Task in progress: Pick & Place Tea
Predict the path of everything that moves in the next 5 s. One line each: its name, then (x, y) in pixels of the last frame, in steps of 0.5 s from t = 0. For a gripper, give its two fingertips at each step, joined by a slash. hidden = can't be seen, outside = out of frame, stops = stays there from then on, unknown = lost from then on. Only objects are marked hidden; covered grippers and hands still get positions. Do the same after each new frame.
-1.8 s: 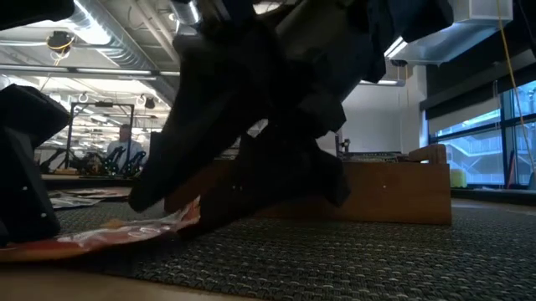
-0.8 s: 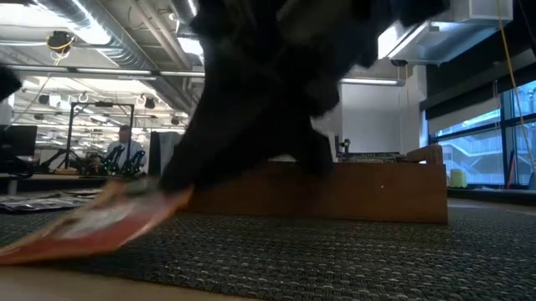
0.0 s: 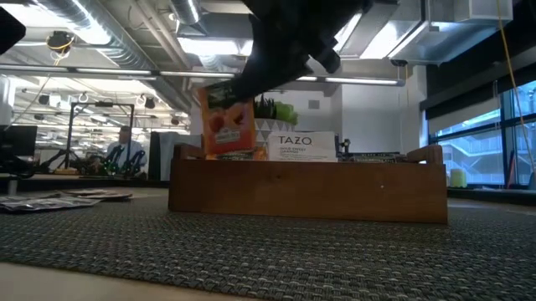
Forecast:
orange tea packet: (228, 119) (227, 140) (224, 159) (223, 164) (229, 175) stops
dark purple tea packet: (50, 203) (50, 203) (50, 203) (50, 203) (50, 203) (50, 203) (50, 203) (35, 206) (8, 212) (7, 224) (5, 237)
robot's left gripper: outside outside outside outside outside (53, 162)/(55, 164) (70, 172)/(79, 174) (37, 203)/(46, 209) outside outside outside
robot's right gripper: (241, 89)/(241, 89) (242, 111)/(242, 111) (242, 130)/(244, 130) (244, 148)/(247, 147) (244, 109)/(258, 111) (256, 98)/(267, 105) (260, 87)/(269, 102) (324, 218)/(323, 211) (309, 245)/(314, 236) (291, 236)/(299, 227) (219, 173)/(239, 180)

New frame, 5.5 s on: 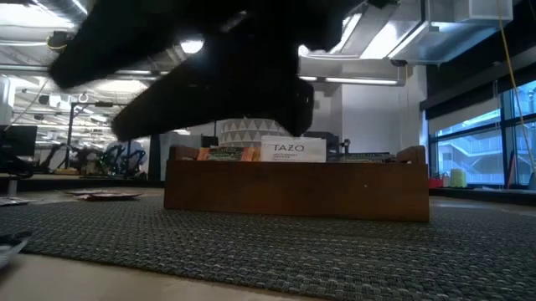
dark purple tea packet: (3, 249) (10, 260) (15, 268) (17, 268) (13, 272) (29, 272) (41, 272) (110, 161) (244, 84) (371, 107) (372, 135)
robot's right gripper: (77, 72)/(128, 118) (24, 224)/(104, 256) (34, 235)/(108, 264) (62, 253)/(129, 279) (75, 268)/(142, 292) (71, 277)/outside outside (164, 236)/(165, 237) outside (373, 77)/(373, 77) (392, 105)/(392, 105)

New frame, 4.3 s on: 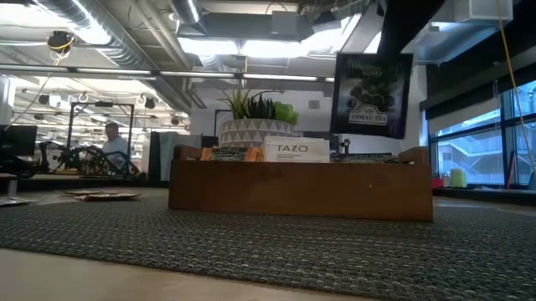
dark purple tea packet: (371, 95) (372, 124) (373, 153) (373, 176) (373, 176) (373, 177) (372, 177) (371, 178) (357, 179) stops
orange tea packet: (109, 196) (109, 196) (109, 196) (109, 196) (109, 196) (109, 196) (103, 197) (87, 197) (68, 198) stops
grey woven placemat: (281, 235) (281, 235) (281, 235) (281, 235) (281, 235) (281, 235) (280, 234) (278, 230) (271, 235) stops
robot's left gripper: outside outside outside outside (68, 21)/outside (56, 177)/(44, 169) (54, 228)/(53, 228) (29, 234)/(25, 228) (14, 226)/(3, 215) (24, 144)/(27, 140) outside
robot's right gripper: (381, 54)/(381, 54) (377, 99)/(377, 99) (388, 115)/(388, 115) (388, 148)/(387, 147) (381, 144)/(378, 139) (427, 88)/(415, 91) outside outside outside/(530, 213) (473, 106)/(456, 113) (408, 91)/(396, 98)

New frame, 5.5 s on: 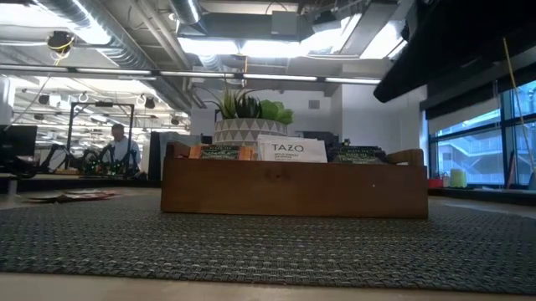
robot's right gripper: (385, 79)/(377, 90) (278, 10)/(285, 36) outside outside outside/(9, 56) outside/(4, 169) outside/(11, 204) outside outside outside (160, 54)/(160, 54)

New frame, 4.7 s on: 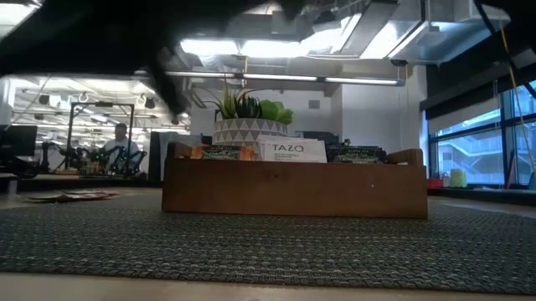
dark purple tea packet: hidden hidden (353, 114) (367, 157) (368, 178) stops
robot's left gripper: outside outside outside outside outside (59, 142)/(56, 141) (51, 179)/(58, 180) (40, 203)/(47, 204) outside outside outside
robot's right gripper: outside (238, 57)/(238, 57) (367, 65)/(367, 65) (383, 142)/(383, 142) (373, 124)/(370, 125) (350, 77)/(347, 85) (339, 63)/(338, 74) (339, 63)/(338, 73) (314, 32)/(315, 49) (231, 9)/(232, 38) outside/(171, 10)

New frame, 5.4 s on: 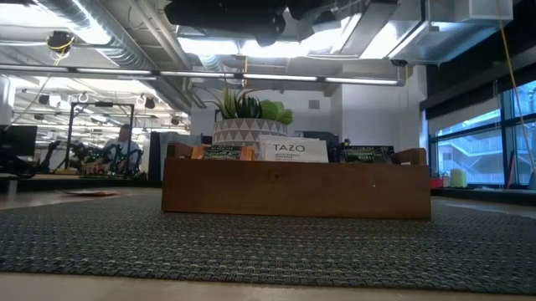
robot's right gripper: outside/(169, 8) outside/(170, 9) (147, 5)/(155, 26) (105, 39)/(123, 60) (112, 51)/(128, 71) (110, 47)/(127, 67) (115, 53)/(134, 73) (115, 52)/(134, 74) (111, 48)/(135, 86) (119, 66)/(142, 101) (125, 73)/(148, 105)

